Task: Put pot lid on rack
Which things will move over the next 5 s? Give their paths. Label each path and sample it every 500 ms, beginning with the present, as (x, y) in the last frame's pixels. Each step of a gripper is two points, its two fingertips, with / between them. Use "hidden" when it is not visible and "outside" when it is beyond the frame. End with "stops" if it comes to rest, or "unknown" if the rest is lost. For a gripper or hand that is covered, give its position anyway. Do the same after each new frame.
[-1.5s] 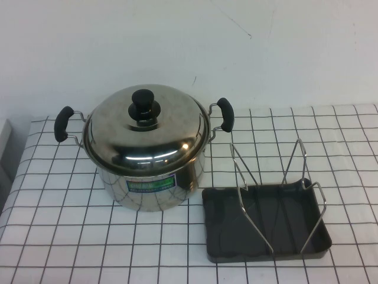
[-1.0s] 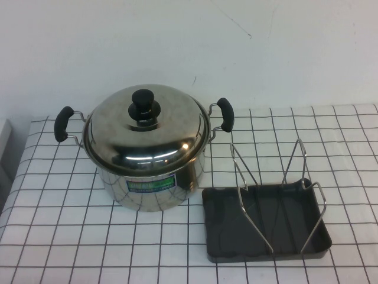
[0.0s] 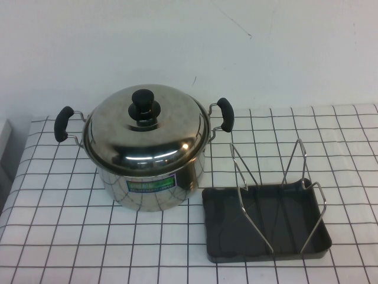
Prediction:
robot's left gripper: outside outside outside outside outside outside outside (52, 161)/(52, 161) (127, 81)/(133, 83) (129, 97)/(164, 113) (142, 105)/(160, 114)

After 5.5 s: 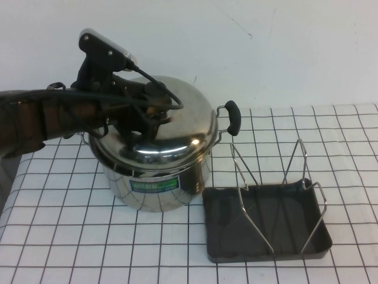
steel pot lid with black knob: (154, 122) (222, 114) (290, 105) (352, 116) (365, 105) (367, 101) (370, 109) (373, 119) (376, 135) (365, 129) (334, 124)
robot's left gripper: (156, 96)/(171, 105) (172, 52)/(188, 64) (247, 3)/(262, 19) (373, 21)/outside outside outside outside outside (334, 86)/(354, 105) (172, 154)/(173, 154) (73, 192)/(73, 192)
robot's right gripper: outside outside outside outside outside outside outside outside outside outside (336, 124)/(336, 124)

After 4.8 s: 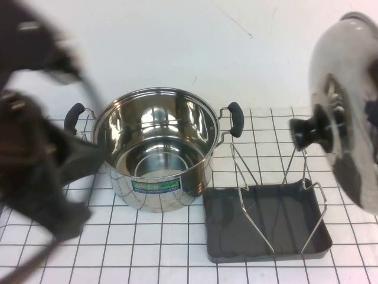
steel pot lid with black knob: (350, 117) (311, 133) (272, 149) (270, 169) (271, 176) (274, 176) (275, 175) (271, 178) (270, 180) (275, 180) (275, 180)
robot's left gripper: (97, 160)/(97, 160) (69, 246)/(69, 246) (81, 257)/(81, 257) (81, 252)/(81, 253) (81, 252)/(81, 253) (81, 267)/(81, 267) (80, 282)/(80, 282) (80, 283)/(80, 283) outside outside outside
robot's right gripper: (373, 120)/(373, 120) (286, 118)/(287, 118) (256, 140)/(257, 140) (253, 152)/(254, 152) (246, 149)/(262, 153) (244, 149)/(261, 153) (252, 149)/(270, 148) (247, 159)/(264, 156) (239, 174)/(255, 171) (249, 173)/(266, 169) (254, 173)/(270, 167)

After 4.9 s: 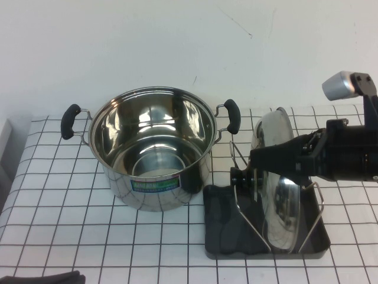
robot's left gripper: outside outside outside outside (48, 264)/(48, 264) (40, 253)/(40, 253) (39, 254)/(40, 254) outside outside outside outside
robot's right gripper: (254, 172)/(270, 166) (279, 160)/(294, 157) (329, 165)/(334, 160) outside outside outside outside stops

